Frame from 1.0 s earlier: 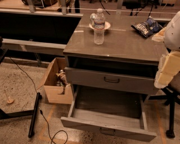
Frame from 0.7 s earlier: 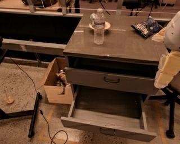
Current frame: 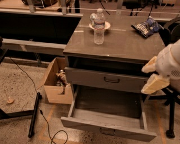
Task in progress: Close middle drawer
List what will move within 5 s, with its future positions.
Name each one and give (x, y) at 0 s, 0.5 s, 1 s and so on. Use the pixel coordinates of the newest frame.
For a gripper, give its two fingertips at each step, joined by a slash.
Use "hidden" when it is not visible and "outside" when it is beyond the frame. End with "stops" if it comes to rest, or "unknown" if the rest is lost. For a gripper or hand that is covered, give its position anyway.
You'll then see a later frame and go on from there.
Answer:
robot gripper: (142, 71)/(142, 91) (133, 93)/(133, 100) (127, 102)/(127, 105) (125, 107)/(125, 109) (126, 114)/(126, 116) (127, 122)/(127, 124) (127, 130)/(127, 132) (125, 135)/(125, 137) (124, 137)/(124, 139) (125, 134)/(125, 136) (125, 130)/(125, 132)

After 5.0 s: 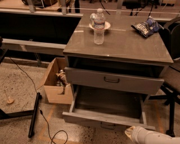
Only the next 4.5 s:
gray drawer with black handle: (108, 109) (108, 106) (108, 103) (109, 101) (109, 99) (109, 98) (109, 97) stops
robot gripper: (125, 130)/(125, 132) (123, 125)/(123, 127) (124, 120)/(124, 122) (125, 114)/(125, 116) (126, 110)/(126, 112) (126, 107)/(126, 109) (126, 105)/(126, 107) (126, 104)/(126, 106) (126, 104)/(126, 106) (126, 110)/(126, 112)

